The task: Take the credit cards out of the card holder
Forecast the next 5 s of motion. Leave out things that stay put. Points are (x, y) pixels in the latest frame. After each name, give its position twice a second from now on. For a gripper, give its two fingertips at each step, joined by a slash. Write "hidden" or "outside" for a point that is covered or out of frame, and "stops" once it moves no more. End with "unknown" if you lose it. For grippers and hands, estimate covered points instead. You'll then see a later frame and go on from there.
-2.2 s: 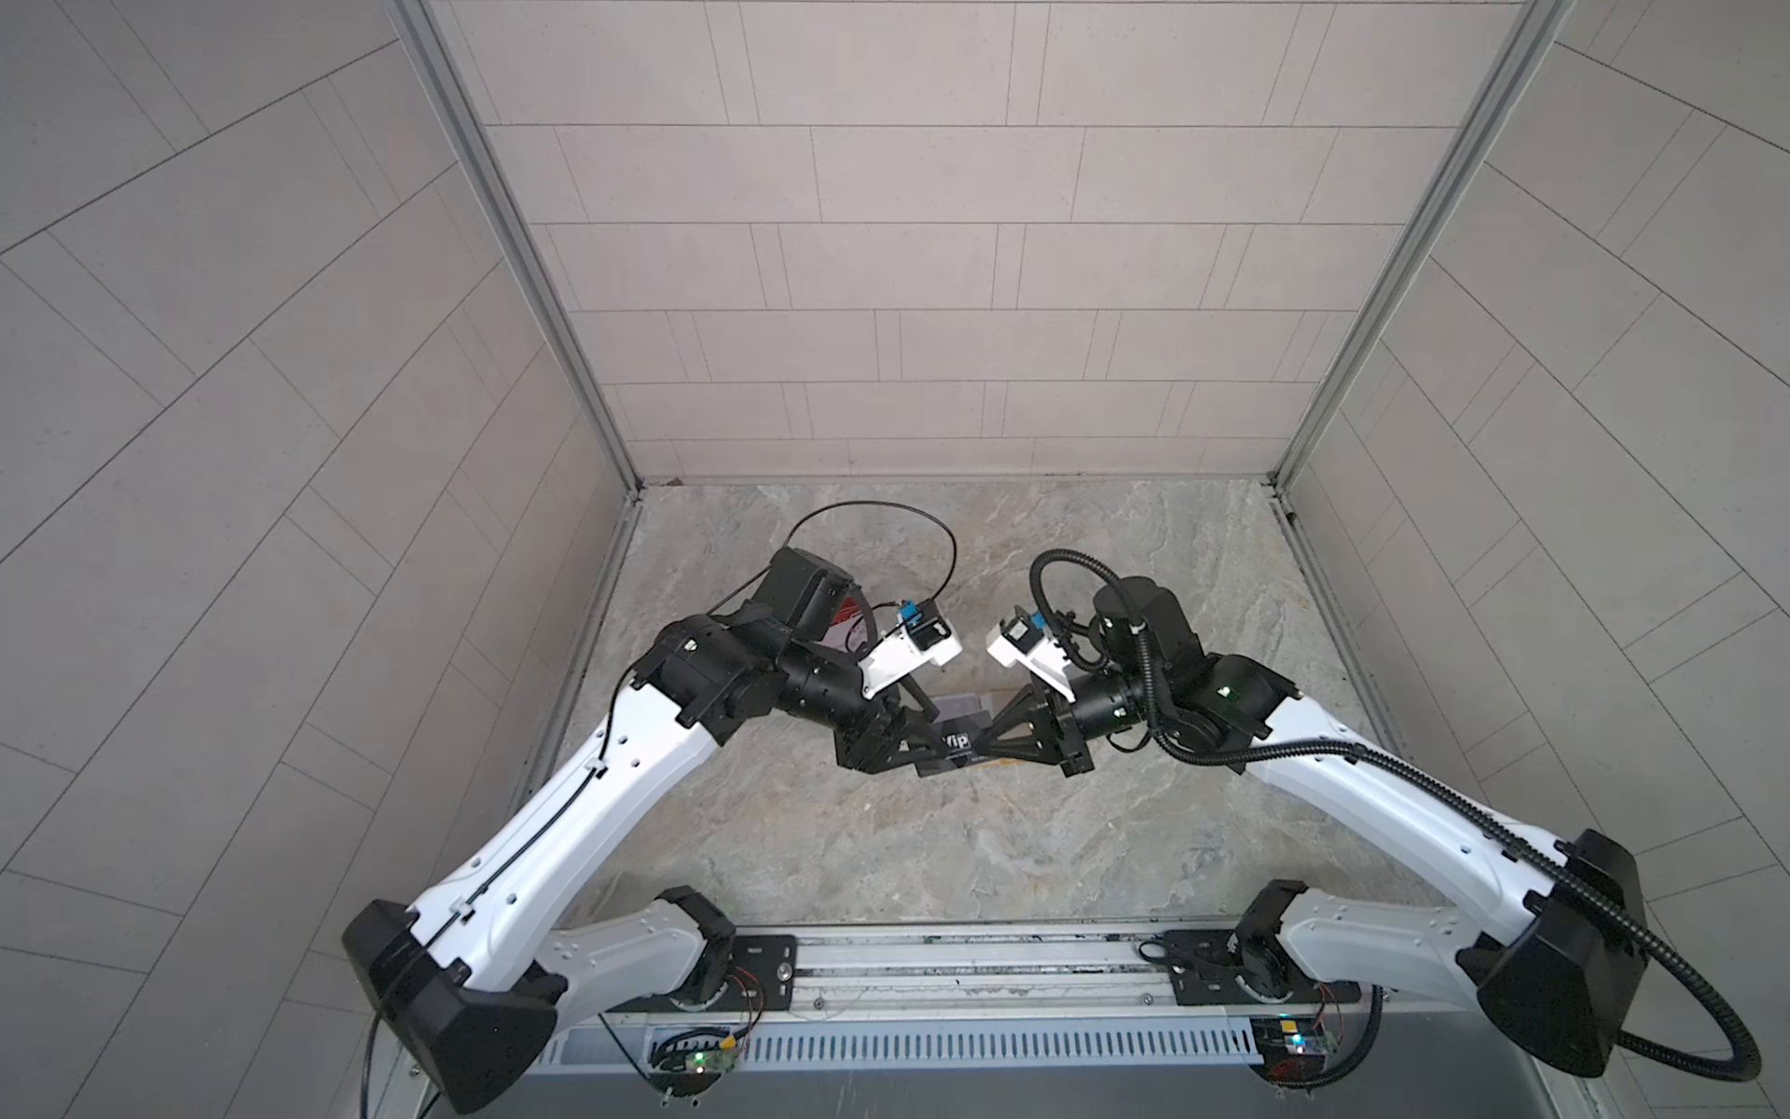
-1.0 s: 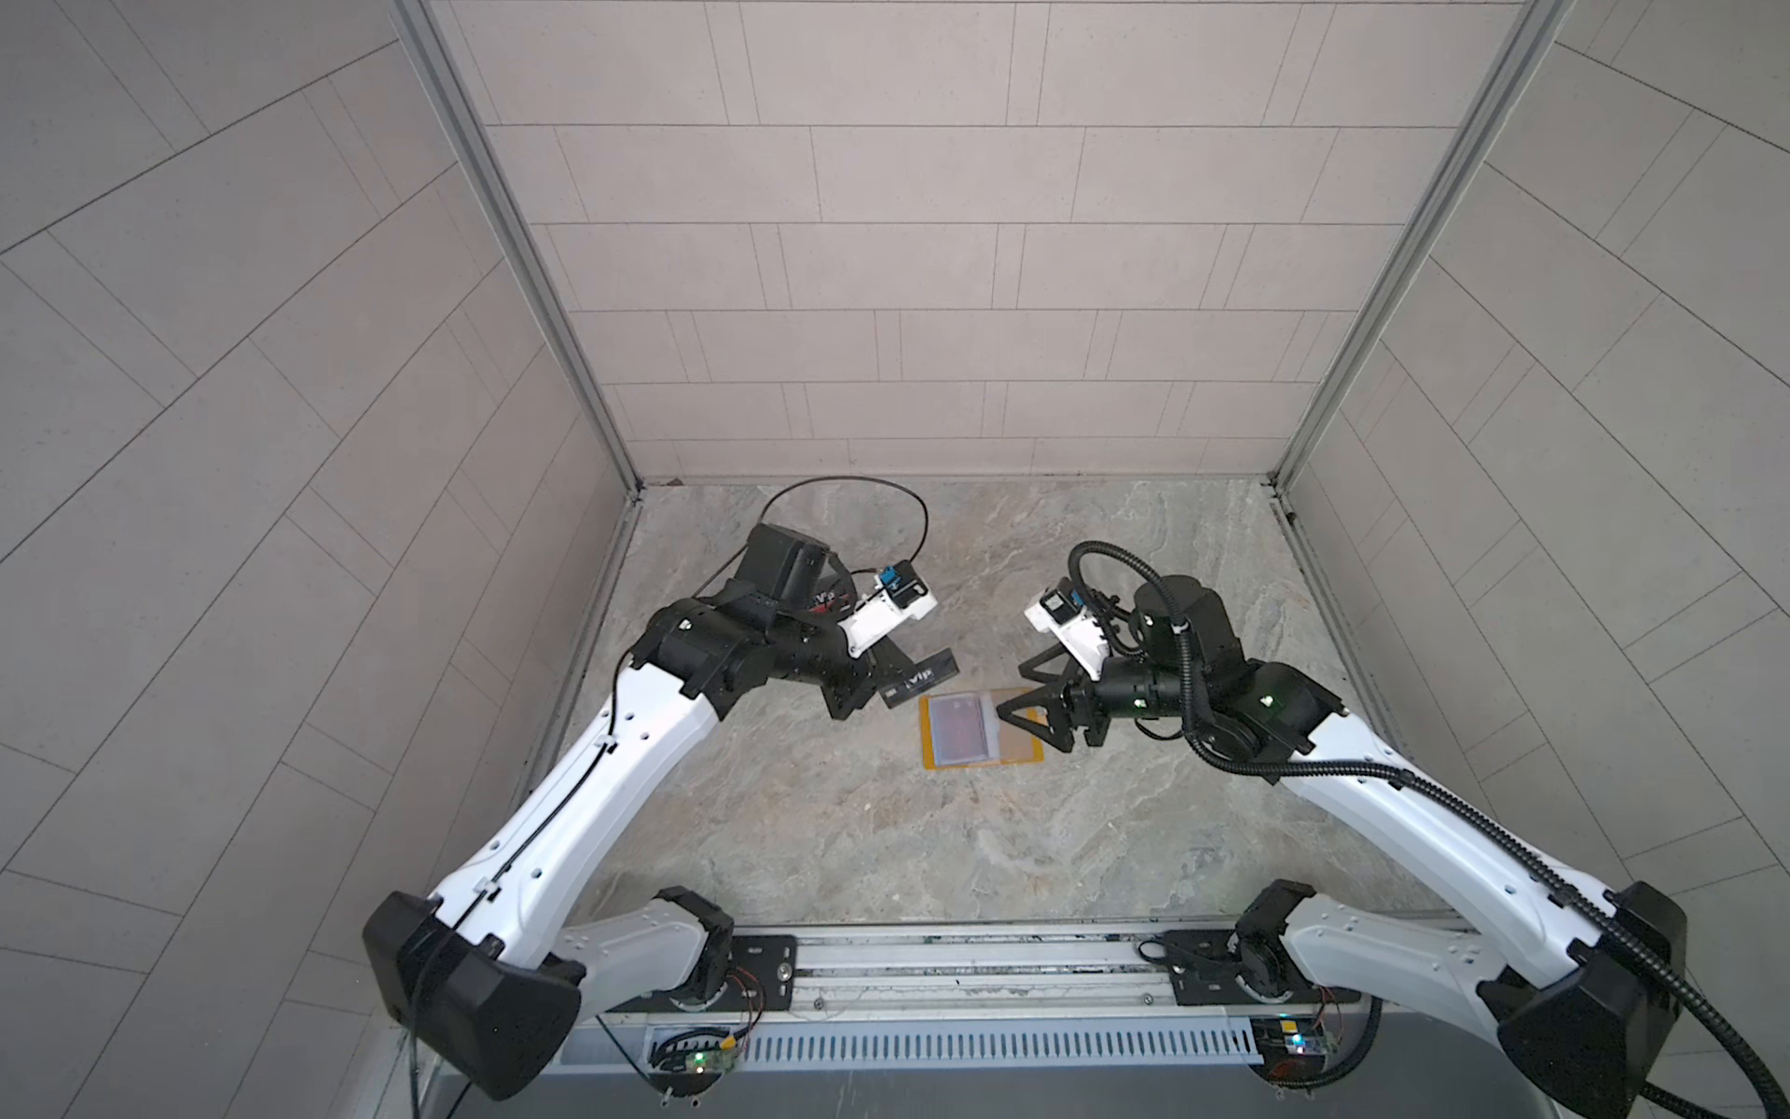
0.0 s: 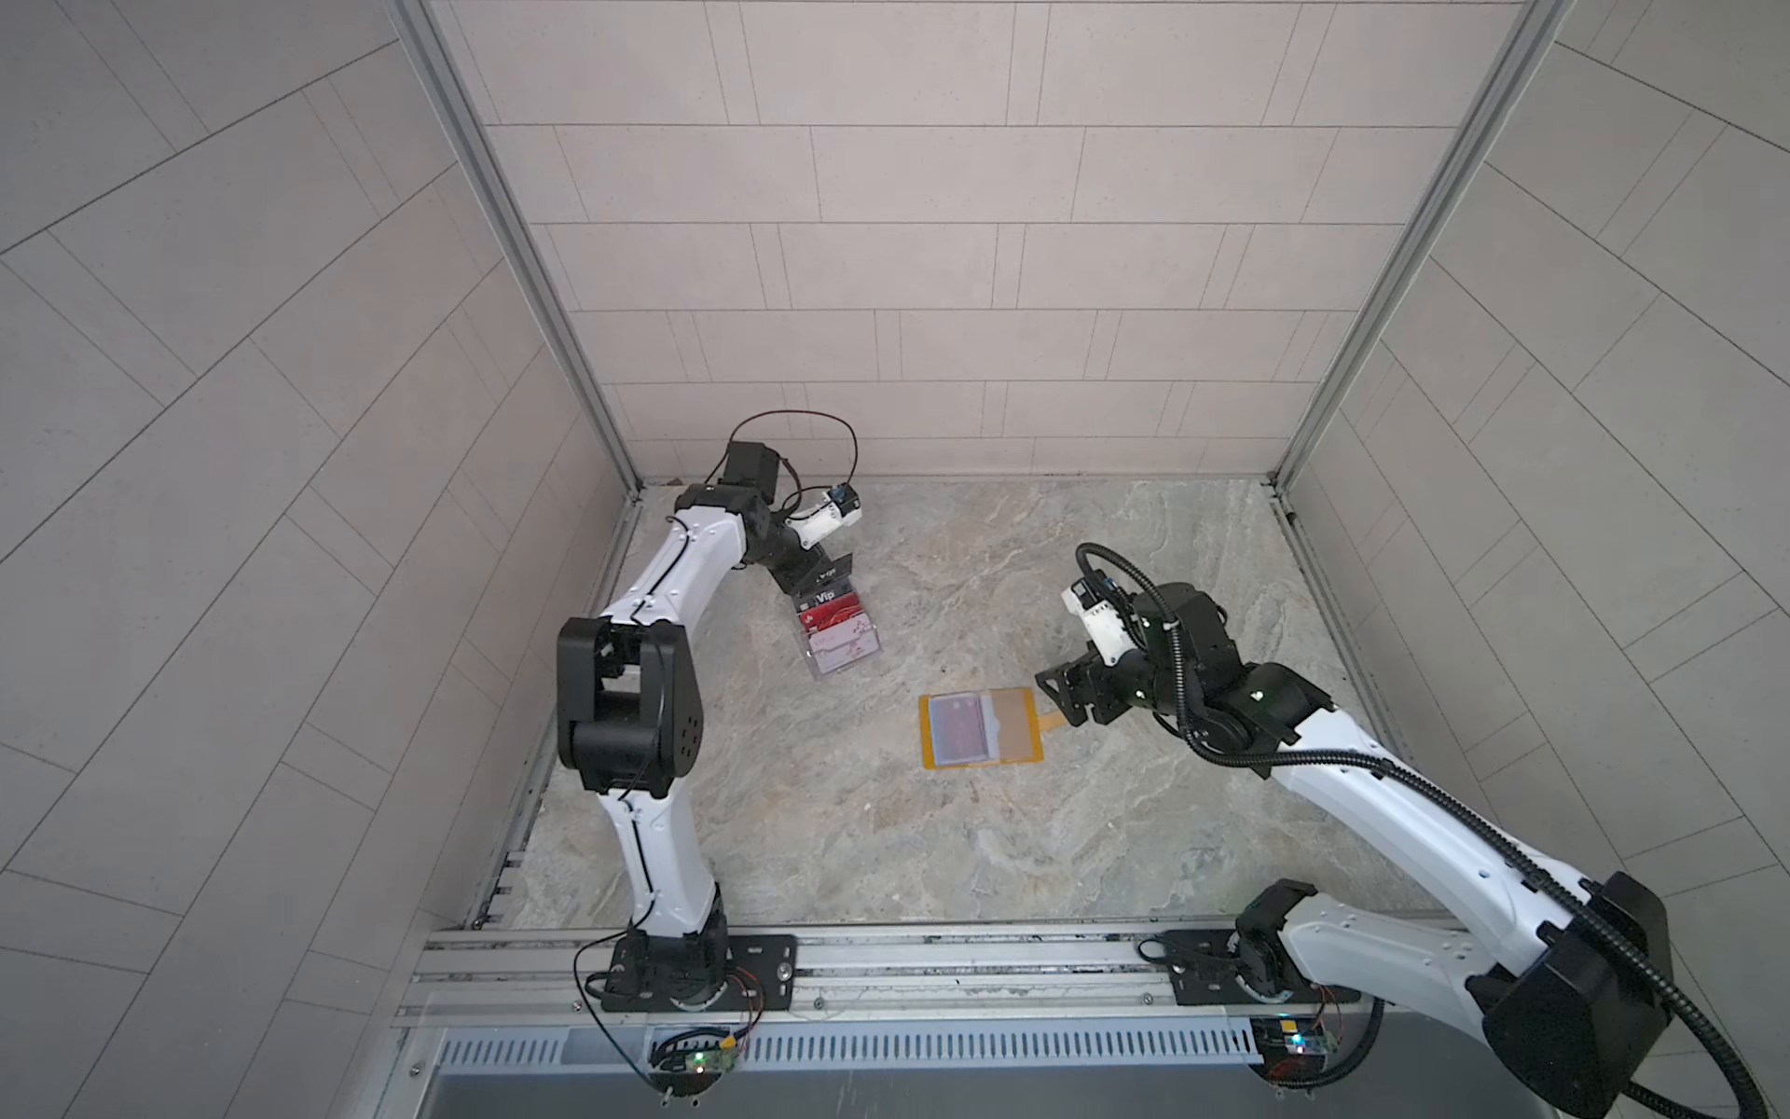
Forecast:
left gripper: (831, 573)/(825, 579) (820, 577)/(815, 583) (825, 584)/(819, 591) (828, 579)/(811, 594) (833, 560)/(804, 594) (881, 621)/(852, 660) (928, 696)/(904, 733) (933, 717)/(914, 748) (939, 737)/(924, 764) stops
right gripper: (1035, 677)/(1074, 725) (1038, 671)/(1077, 719) (1038, 671)/(1077, 719) (1038, 671)/(1077, 719) (1038, 683)/(1073, 728) (1021, 695)/(1053, 739) (995, 703)/(1025, 745) (974, 705)/(1000, 747) (952, 707)/(975, 749) stops

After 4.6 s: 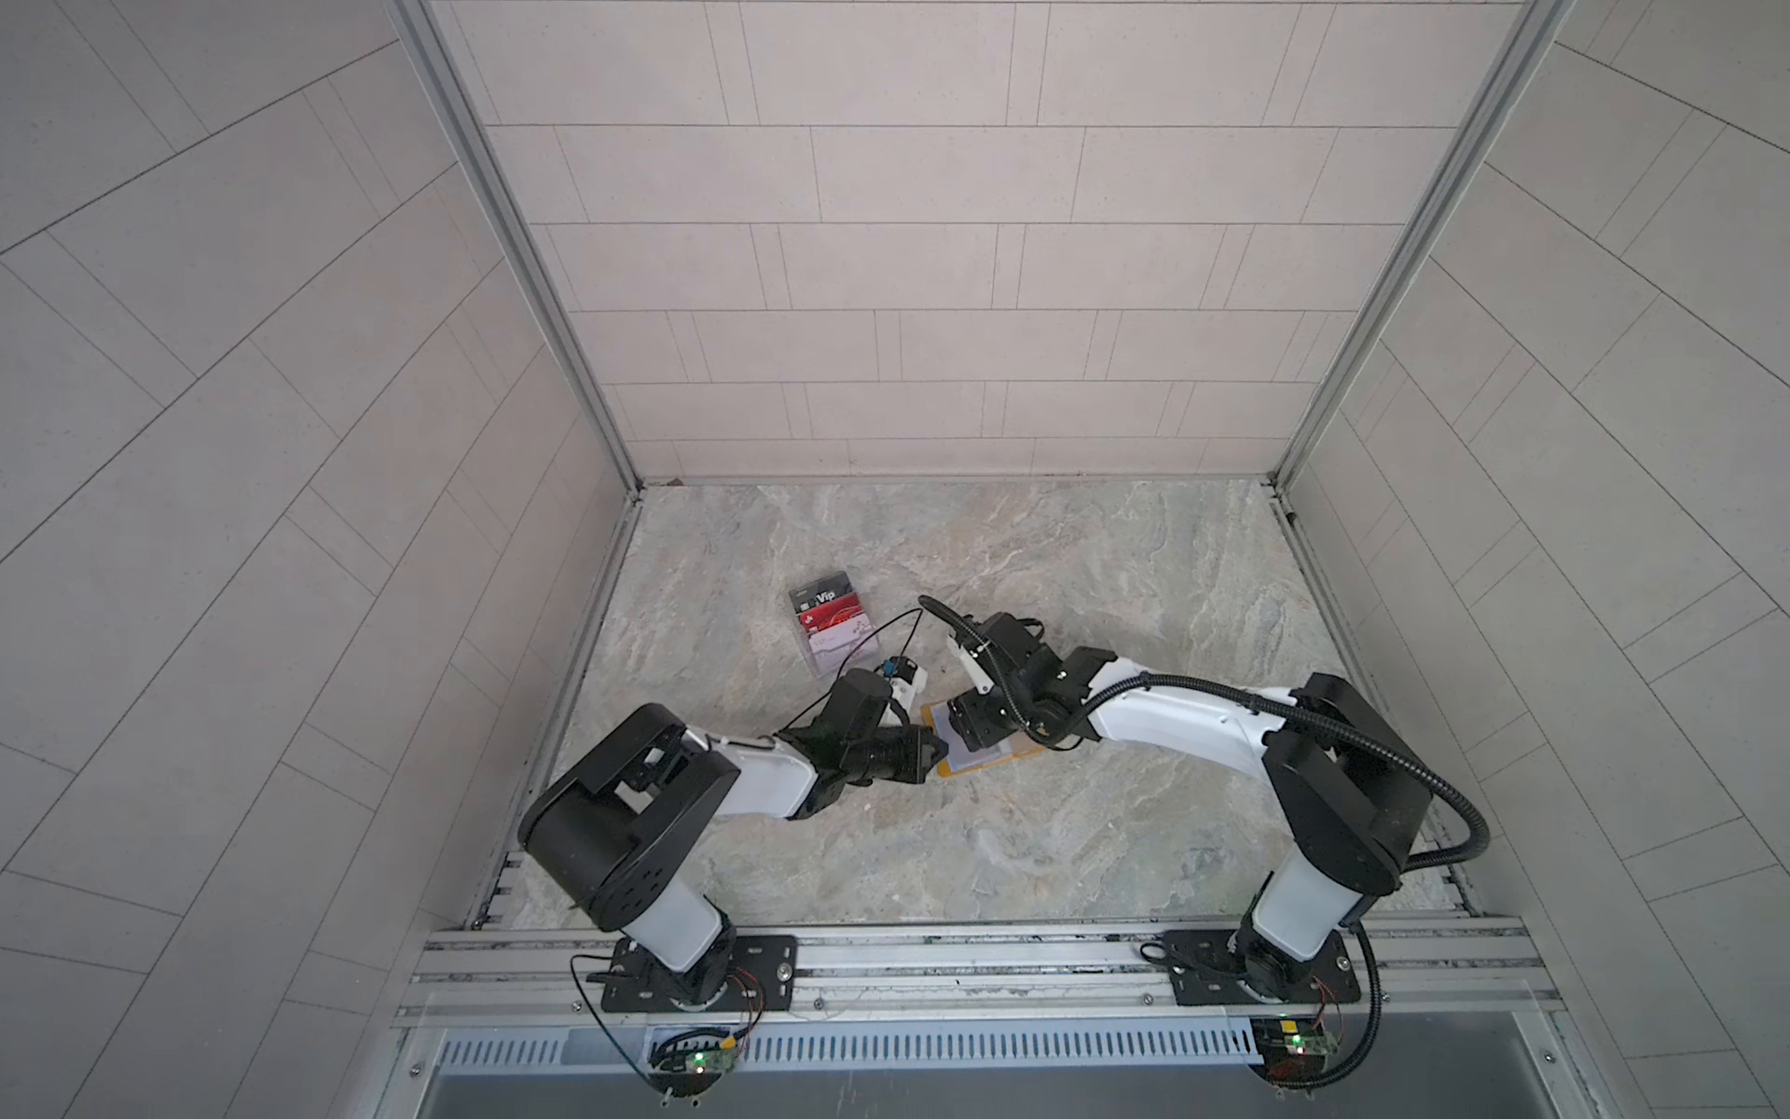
right gripper: (948, 711)/(971, 750) (948, 713)/(971, 755) (943, 722)/(968, 767) (951, 719)/(974, 763) (960, 713)/(980, 755) (976, 711)/(996, 753) (998, 698)/(1018, 742) (1002, 695)/(1024, 727) (989, 709)/(1014, 721) stops

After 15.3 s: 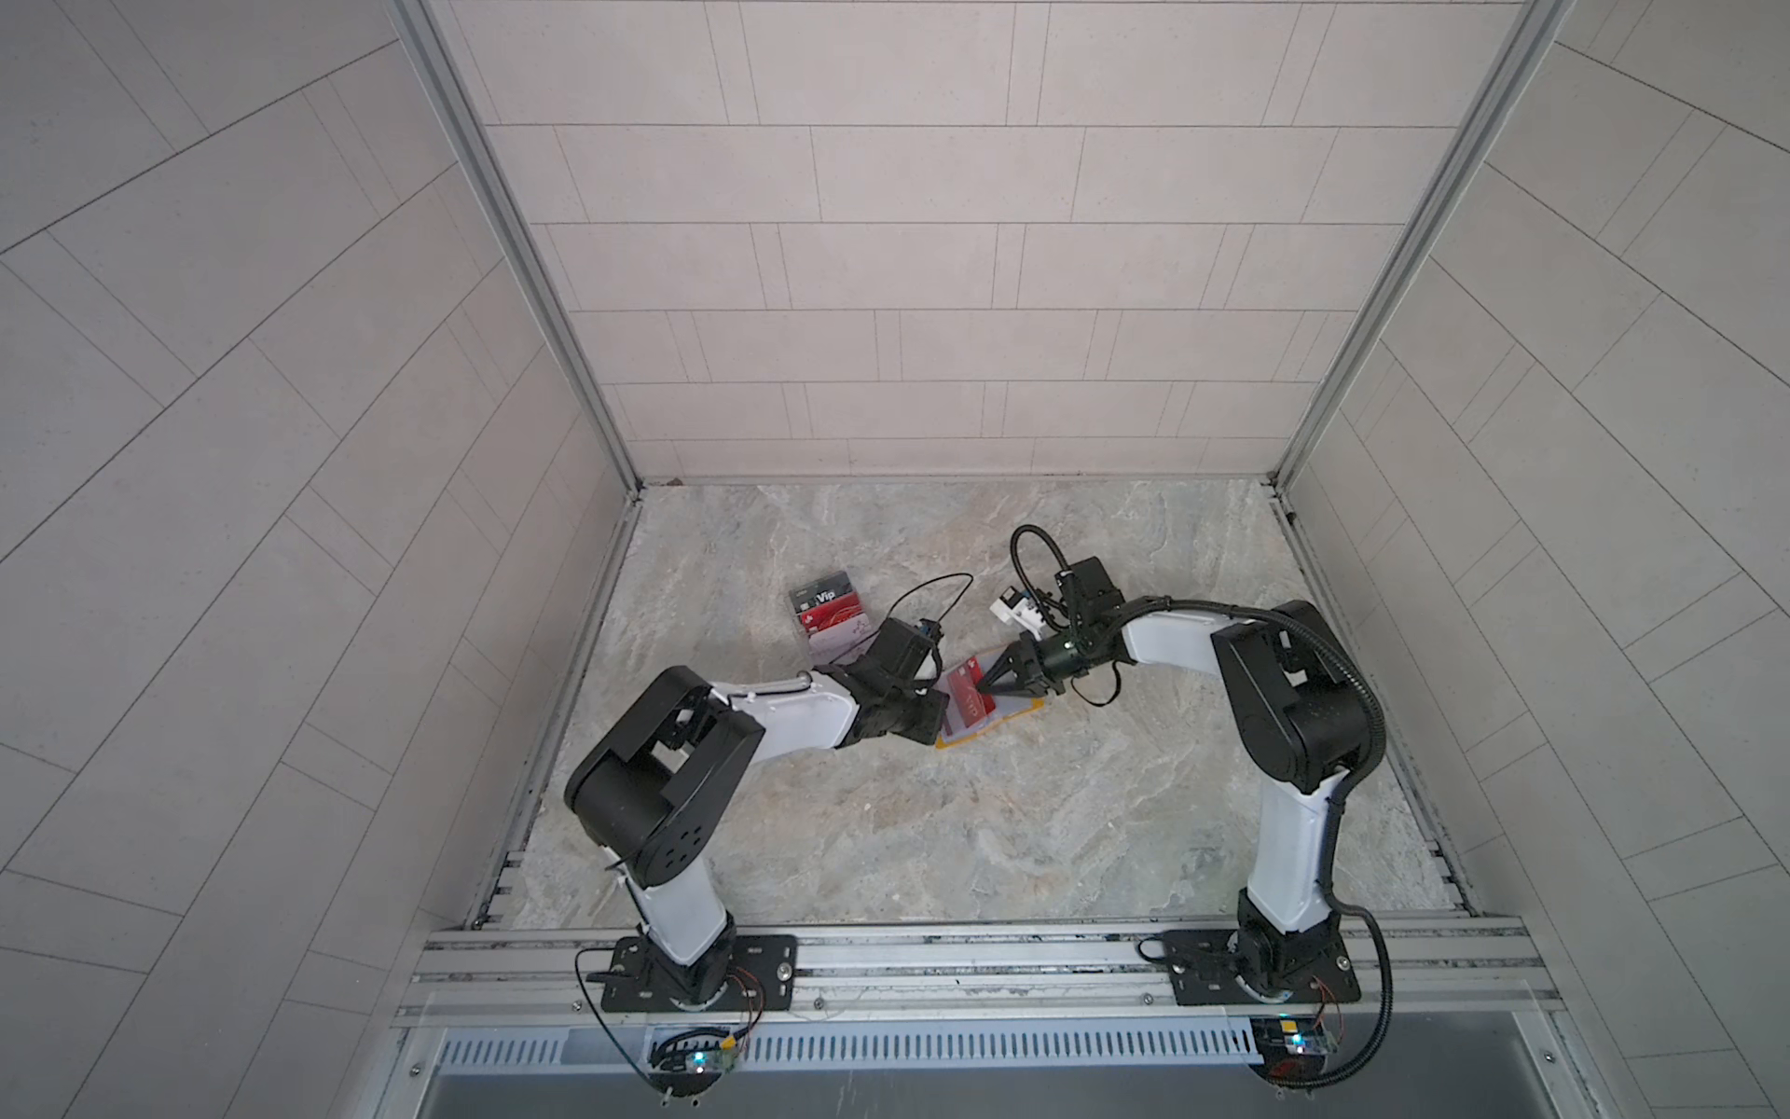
red VIP card: (971, 691) (994, 685) (1007, 673) (991, 680) (977, 711) (973, 722) (973, 722) (976, 674) (971, 618) (973, 601) (976, 627)
left gripper: (948, 711)/(934, 739) (948, 711)/(934, 739) (961, 701)/(939, 734) (964, 682)/(941, 708) (972, 690)/(955, 702) (976, 699)/(965, 705) (976, 705)/(971, 711) (971, 657)/(965, 666) (959, 607)/(954, 615) (962, 590)/(957, 599) (984, 607)/(976, 618)
right gripper: (979, 685)/(984, 691) (1003, 681)/(1008, 687) (1017, 669)/(1021, 676) (1003, 672)/(1005, 681) (985, 705)/(988, 711) (982, 713)/(984, 719) (984, 711)/(987, 716) (993, 666)/(996, 674) (990, 613)/(993, 621) (993, 604)/(996, 613) (1001, 632)/(1004, 638)

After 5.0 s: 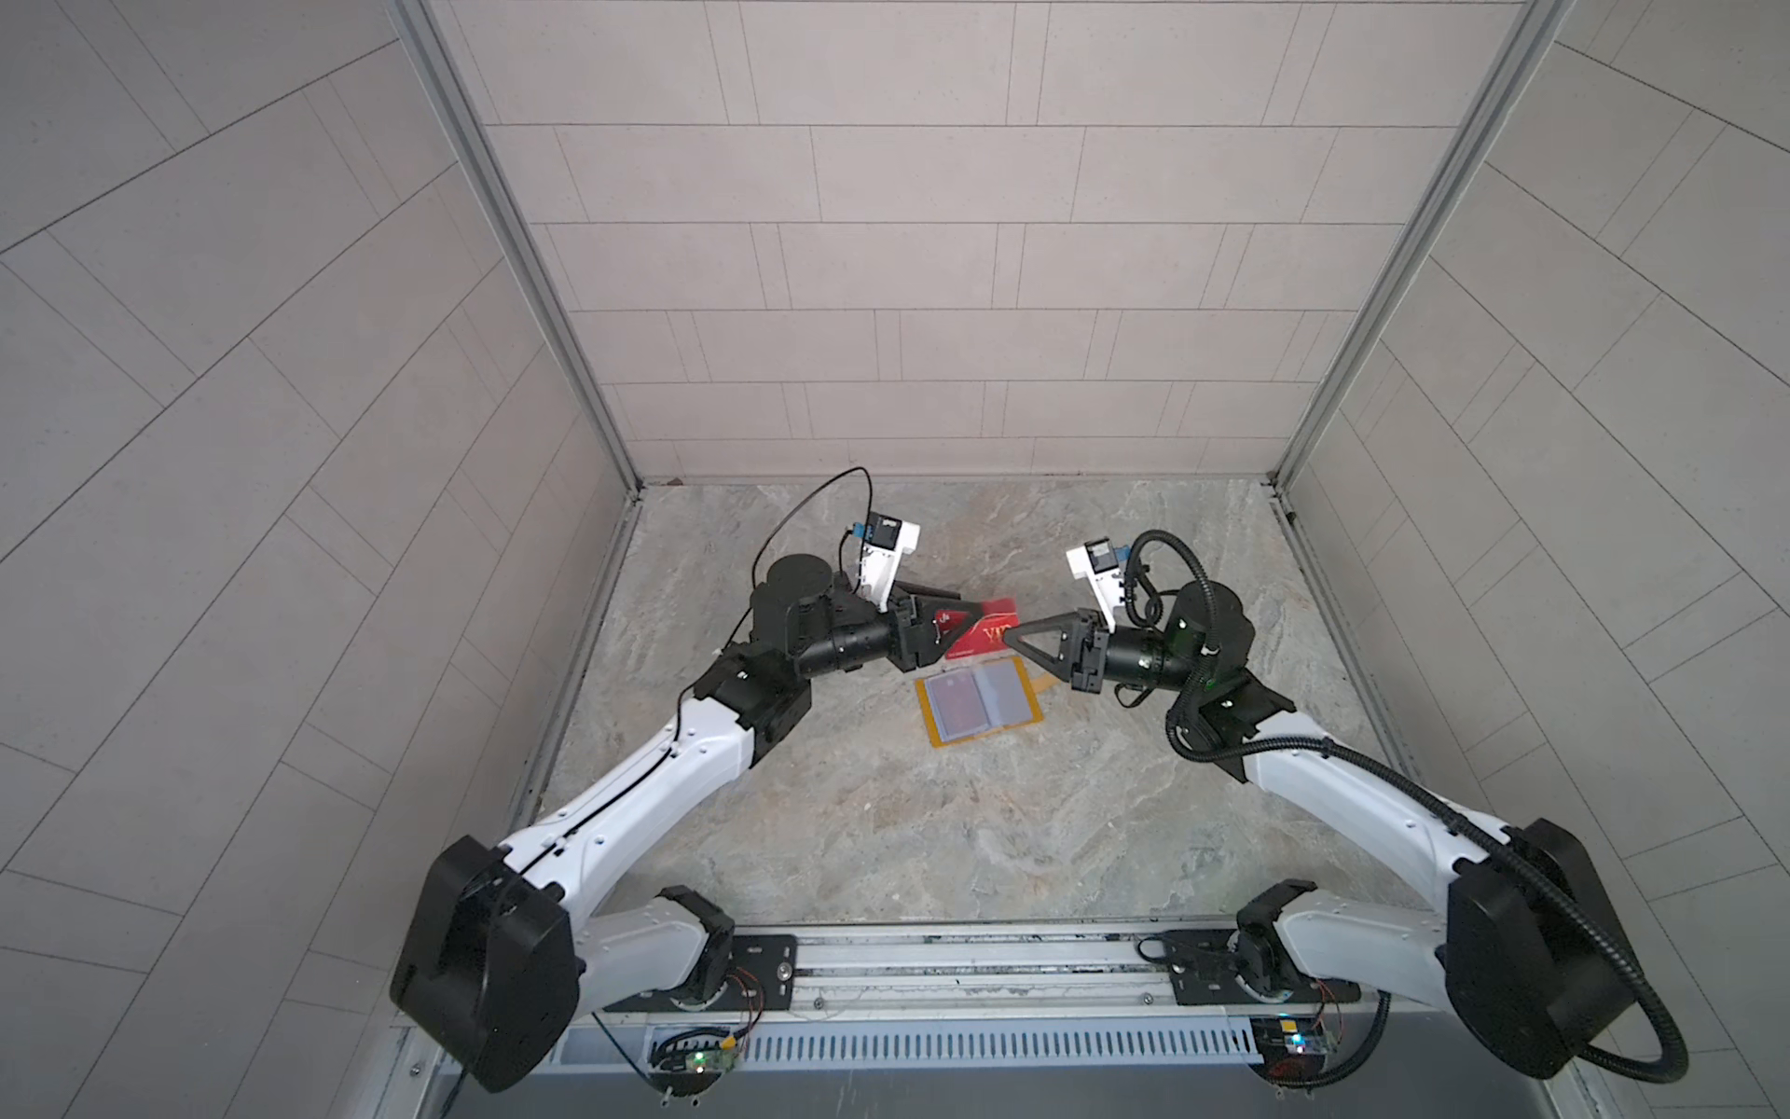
red VIP card: (976, 627) (971, 659) (967, 692) (962, 725) (894, 649) (838, 604) stops
left gripper: (984, 607)/(976, 618) (980, 642)/(972, 652) (975, 676)/(969, 685) (971, 711)/(965, 719) (899, 645)/(891, 653) (840, 602)/(832, 610) (827, 588)/(819, 594) (825, 592)/(817, 597) stops
right gripper: (1001, 632)/(1004, 638) (998, 659)/(1000, 666) (994, 686)/(997, 694) (990, 713)/(993, 722) (1016, 681)/(1003, 706) (1030, 665)/(1008, 696) stops

